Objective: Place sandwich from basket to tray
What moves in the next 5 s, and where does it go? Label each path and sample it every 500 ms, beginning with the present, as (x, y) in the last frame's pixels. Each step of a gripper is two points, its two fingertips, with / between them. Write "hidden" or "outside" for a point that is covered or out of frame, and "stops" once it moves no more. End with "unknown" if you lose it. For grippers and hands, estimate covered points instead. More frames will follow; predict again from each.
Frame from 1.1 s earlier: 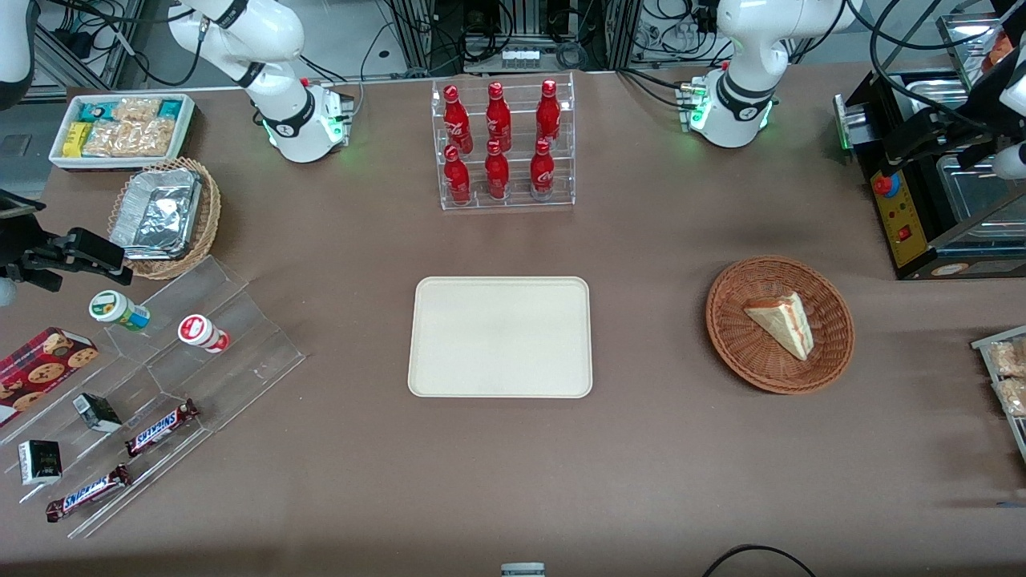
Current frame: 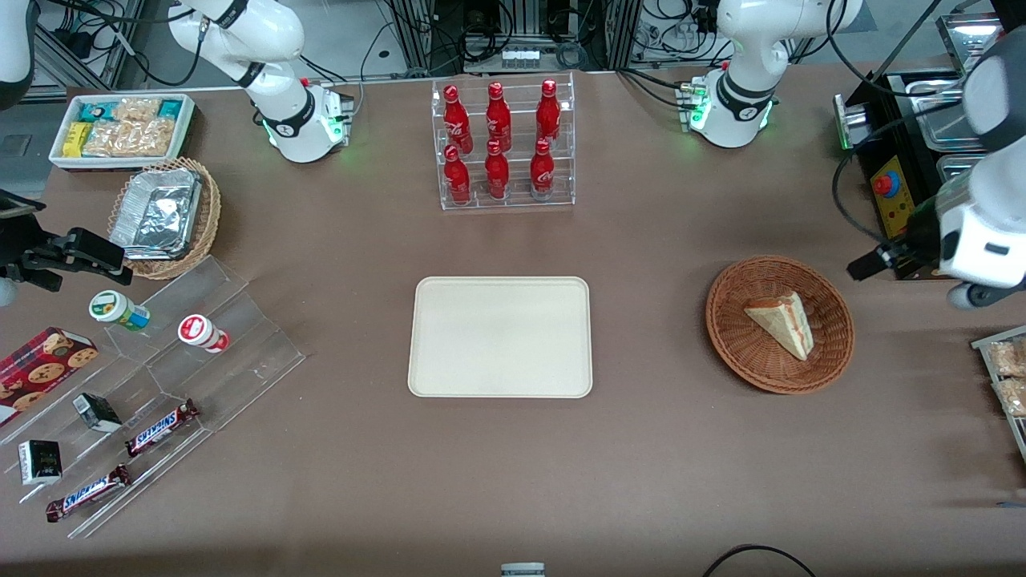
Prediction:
triangular sandwich: (784, 324) (784, 324) (784, 324) (784, 324) (785, 324) (776, 320) (672, 311) (576, 308) (548, 331) (545, 344) (545, 345)
gripper: (854, 275)/(904, 247) (816, 314)/(847, 280) (803, 320)/(825, 286) (782, 323)/(805, 291) (775, 322)/(790, 302) (781, 304)/(792, 294) (665, 268)/(673, 265) (571, 280)/(580, 279) (548, 320)/(555, 319) (542, 329)/(549, 327) (527, 332)/(562, 325)

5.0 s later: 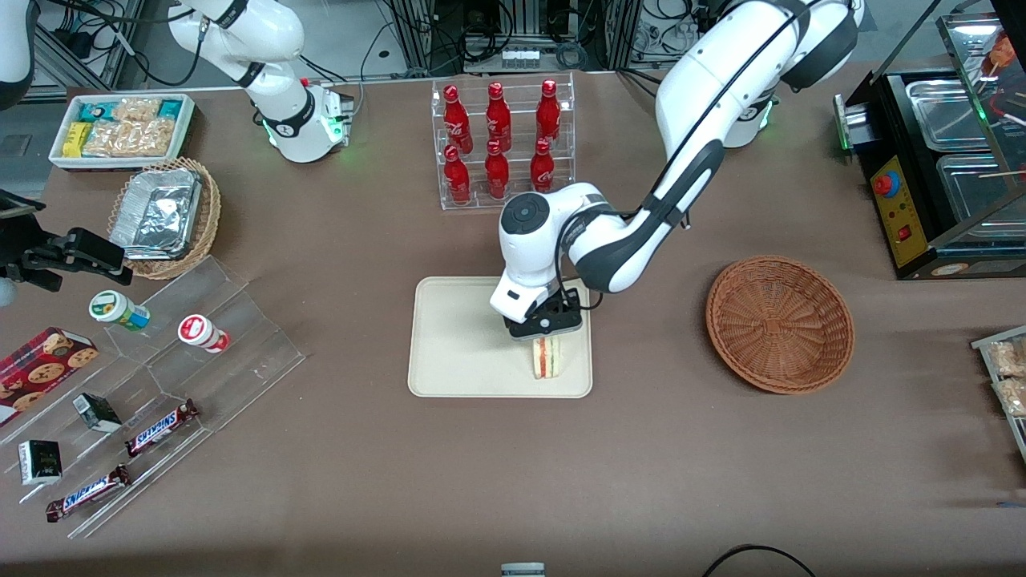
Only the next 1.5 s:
gripper: (526, 332)/(564, 324) (585, 300)/(634, 276) (701, 282)/(759, 259) (828, 248)/(892, 236)

